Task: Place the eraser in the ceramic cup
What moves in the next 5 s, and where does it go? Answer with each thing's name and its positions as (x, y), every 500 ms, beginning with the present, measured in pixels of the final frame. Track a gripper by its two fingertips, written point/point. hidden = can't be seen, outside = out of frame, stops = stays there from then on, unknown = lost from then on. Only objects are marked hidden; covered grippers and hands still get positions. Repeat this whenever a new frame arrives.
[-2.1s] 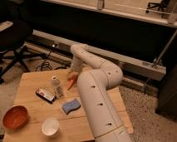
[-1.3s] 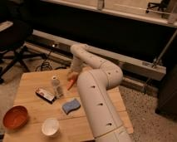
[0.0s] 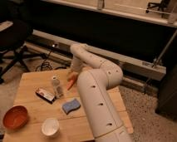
robot's right gripper: (67, 77)/(81, 80) (63, 75)/(78, 77) (64, 74)/(79, 74) (55, 71)/(71, 66) (42, 79)/(57, 70) (38, 90)/(51, 79) (37, 96)/(48, 85) (37, 99)/(48, 87) (38, 93)/(42, 89) (39, 88)/(40, 87) (38, 85)/(39, 84)

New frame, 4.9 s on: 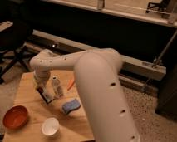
black and white eraser: (45, 95) (42, 99) (49, 101) (54, 100) (56, 100) (54, 102) (49, 108) (43, 107) (37, 107) (33, 111) (33, 116)
robot's right gripper: (39, 85)/(40, 85) (32, 88)/(33, 87) (42, 90)/(43, 89) (45, 93)/(45, 93) (46, 93)/(46, 92) (45, 94)/(45, 93) (37, 104)/(37, 103) (30, 105)/(30, 104) (24, 102)/(24, 101) (20, 105)/(20, 104) (20, 113)/(20, 112)

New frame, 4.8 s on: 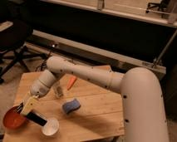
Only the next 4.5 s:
black and white eraser: (32, 115) (34, 117) (38, 117) (42, 118) (43, 121) (43, 122) (43, 122) (42, 122) (41, 122) (48, 125)
robot's right gripper: (20, 110)/(19, 109) (21, 113)/(21, 112) (25, 112)/(25, 111) (30, 114)/(30, 112) (31, 117)/(30, 116) (32, 118)/(31, 117) (31, 118)/(31, 117) (35, 124)/(27, 116) (40, 125)/(24, 113) (40, 126)/(21, 116)

